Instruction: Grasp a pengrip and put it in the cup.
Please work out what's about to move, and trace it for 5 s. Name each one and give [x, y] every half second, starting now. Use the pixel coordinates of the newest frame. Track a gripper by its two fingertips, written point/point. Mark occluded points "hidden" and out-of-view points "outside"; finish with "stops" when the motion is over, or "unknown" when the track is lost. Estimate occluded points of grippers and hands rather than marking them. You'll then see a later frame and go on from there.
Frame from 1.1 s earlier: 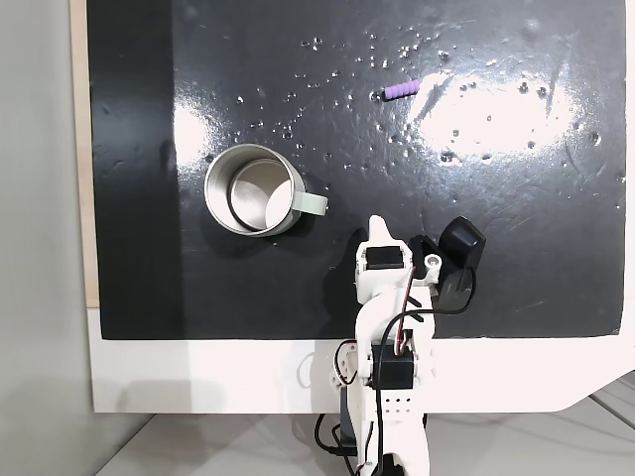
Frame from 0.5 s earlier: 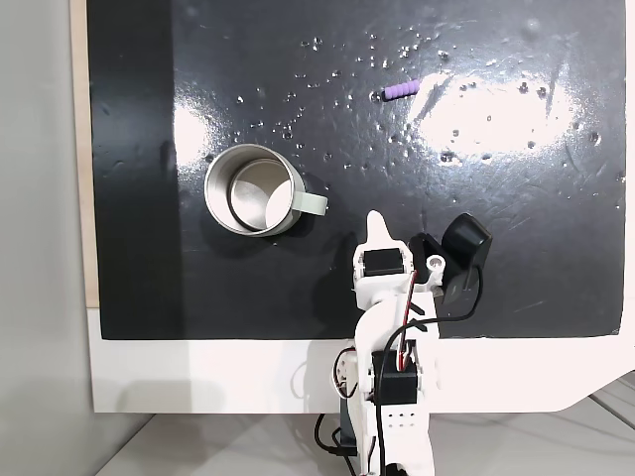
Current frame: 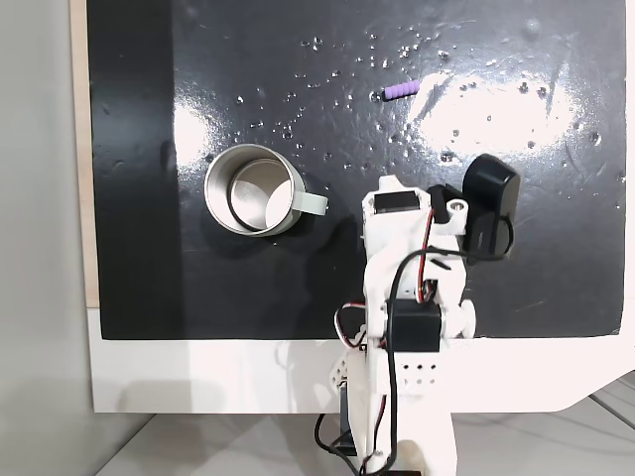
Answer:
purple pen grip: [402, 90] hidden hidden hidden [401, 88] [400, 86] [394, 99] [357, 126] [288, 152] hidden hidden
gripper: [390, 181]/[390, 181] [392, 132]/[393, 102] [391, 117]/[393, 74] [402, 104]/[403, 67] [411, 96]/[411, 65] [416, 85]/[416, 83] [408, 105]/[408, 103] [394, 136]/[394, 135] [317, 146]/[317, 144] [251, 194]/[250, 193] [249, 197]/[229, 152]

